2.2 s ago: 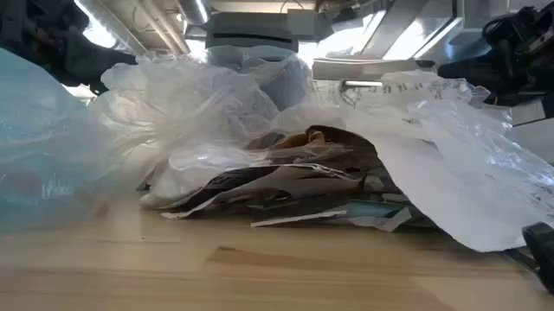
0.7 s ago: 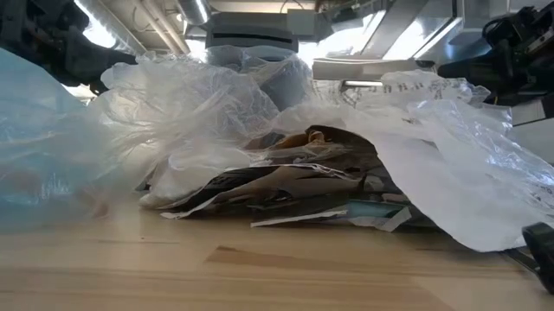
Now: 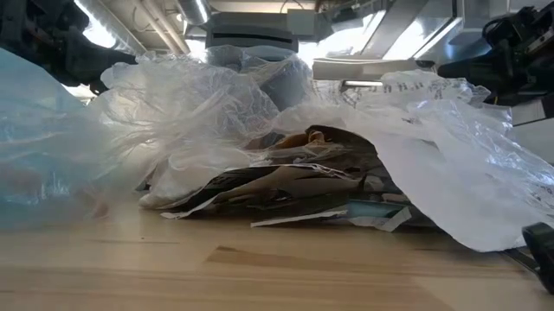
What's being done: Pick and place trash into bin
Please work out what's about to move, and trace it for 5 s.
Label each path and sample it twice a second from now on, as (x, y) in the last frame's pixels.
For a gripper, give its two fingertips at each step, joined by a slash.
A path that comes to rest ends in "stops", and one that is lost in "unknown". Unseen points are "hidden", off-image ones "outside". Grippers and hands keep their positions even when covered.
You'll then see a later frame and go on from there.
robot's left gripper: (138, 65)/(138, 65) (141, 66)/(141, 65) (137, 10)/(137, 9) (146, 27)/(146, 27) (147, 18)/(147, 18) (147, 17)/(147, 16) (147, 16)/(147, 16) (146, 16)/(146, 15) (173, 15)/(173, 15) (207, 60)/(207, 60) (213, 81)/(213, 81)
robot's right gripper: (437, 75)/(437, 76) (434, 74)/(433, 75) (433, 23)/(433, 24) (350, 10)/(350, 10) (272, 15)/(273, 16) (263, 35)/(263, 35) (264, 7)/(264, 7) (281, 9)/(280, 23) (271, 44)/(269, 51) (268, 42)/(267, 45) (267, 28)/(266, 33)

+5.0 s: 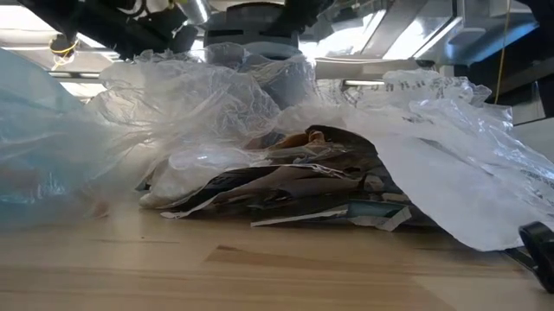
grey swing-top bin lid: (251, 30) (249, 16) (248, 11) (252, 5) (253, 4) (253, 6) (250, 10) (246, 14) (274, 25) (346, 40) (387, 60)
grey bin with blue liner: (253, 102) (251, 87) (249, 83) (251, 75) (251, 74) (251, 76) (252, 88) (250, 100) stops
robot's left gripper: (212, 81)/(212, 80) (211, 95)/(211, 95) (211, 122)/(211, 122) (214, 111)/(214, 111) (206, 72)/(208, 71) (198, 84)/(212, 71) (208, 106)/(223, 101) (207, 110)/(220, 104) (204, 86)/(215, 76) (192, 79)/(202, 67) (192, 78)/(202, 66)
robot's right gripper: (267, 30)/(266, 35) (263, 10)/(261, 16) (262, 0)/(260, 8) (267, 1)/(265, 8) (267, 3)/(266, 10) (267, 5)/(266, 12) outside/(260, 5) outside outside outside/(352, 6) (380, 56)/(384, 61)

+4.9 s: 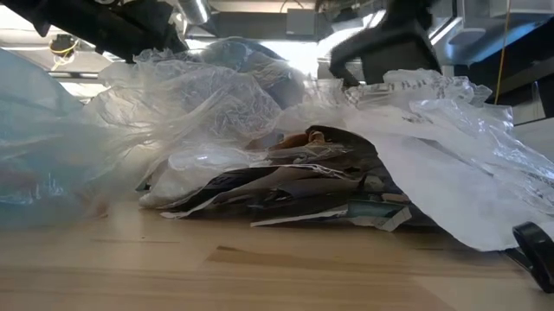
grey bin with blue liner: (246, 100) (246, 100) (246, 100) (246, 100) (244, 100) (230, 98) (222, 97) stops
black zip tie: (532, 256) (532, 256) (532, 256) (532, 256) (532, 256) (532, 256) (532, 256) (532, 256) (527, 256) (505, 258) (492, 259)
robot's left gripper: (192, 78)/(202, 66) (192, 79)/(202, 66) (192, 78)/(202, 64) (192, 78)/(202, 65) (188, 86)/(199, 74) (178, 90)/(189, 75) (167, 85)/(171, 65) (168, 100)/(175, 80) (168, 101)/(176, 81) (171, 96)/(176, 76) (174, 56)/(177, 33)
robot's right gripper: (380, 42)/(382, 47) (375, 131)/(383, 136) (377, 141)/(389, 147) (341, 95)/(355, 103) (297, 114)/(311, 113) (266, 96)/(275, 100) (344, 73)/(340, 85) (480, 137)/(485, 147) (495, 199)/(506, 201) (487, 157)/(487, 158) outside

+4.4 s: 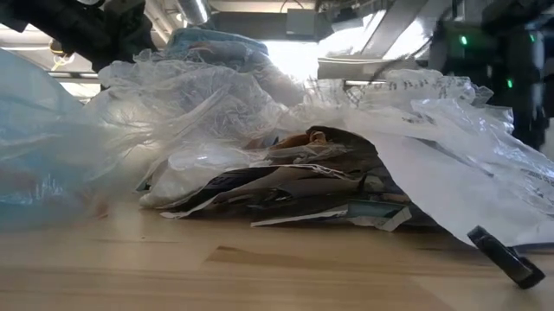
grey bin with blue liner: (222, 97) (222, 97) (222, 97) (222, 97) (222, 97) (222, 97) (222, 96) (222, 93) (219, 89) (201, 81) (183, 78)
black zip tie: (507, 257) (495, 259) (482, 260) (470, 261) stops
robot's left gripper: (171, 97)/(177, 78) (172, 72)/(176, 49) outside outside outside (196, 37)/(207, 34) (217, 86)/(227, 83) (213, 122)/(223, 121) (215, 58)/(224, 51) (188, 27)/(193, 12) (160, 32)/(152, 8)
robot's right gripper: (508, 185)/(509, 185) outside outside outside (226, 7)/(234, 18) (259, 12)/(265, 22) (272, 28)/(276, 37) (271, 28)/(275, 36) (272, 15)/(276, 24) outside/(327, 12) (341, 57)/(341, 67)

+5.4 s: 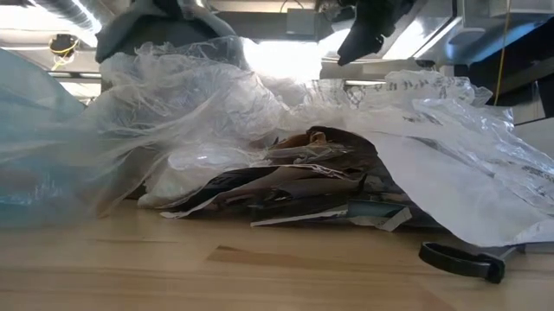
grey bin with blue liner: (168, 93) (168, 93) (187, 96) (206, 98) (222, 100) (227, 102) stops
robot's left gripper: (180, 32)/(180, 17) outside (61, 69)/(67, 57) (139, 98)/(150, 97) (184, 112)/(198, 112) (187, 121)/(198, 117) (188, 120)/(199, 116) (189, 115)/(200, 110) (196, 60)/(204, 48) (186, 44)/(193, 30) (185, 47)/(190, 36)
robot's right gripper: (338, 55)/(338, 66) (346, 60)/(346, 71) (314, 67)/(318, 74) (285, 89)/(292, 91) (333, 84)/(334, 90) (450, 130)/(446, 138) (465, 204)/(468, 203) (454, 177)/(454, 177) (307, 7)/(307, 7) (254, 8)/(254, 8) (251, 9)/(262, 20)

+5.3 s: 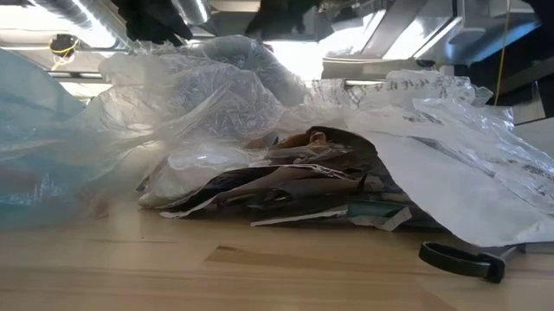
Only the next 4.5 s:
clear printed plastic bag: (443, 126) (443, 126) (443, 126) (443, 126) (443, 126) (443, 126) (443, 126) (440, 125) (417, 107) (362, 38)
torn white cardboard sheet: (459, 184) (459, 184) (459, 184) (459, 184) (459, 184) (459, 184) (459, 184) (459, 177) (458, 155) (456, 177)
robot's left gripper: (184, 48)/(189, 37) outside (233, 12)/outside (226, 29)/(240, 18) (216, 18)/(226, 6) (177, 40)/(175, 21) (172, 53)/(171, 35) (171, 61)/(170, 45) (172, 61)/(170, 44) (182, 31)/(180, 10)
robot's right gripper: (248, 34)/(258, 42) (241, 22)/(247, 27) (236, 15)/(242, 18) (236, 15)/(242, 16) (263, 15)/(268, 18) (328, 21)/(327, 32) (372, 34)/(362, 62) (376, 99)/(360, 115) (375, 169)/(373, 169) (325, 8)/(325, 8)

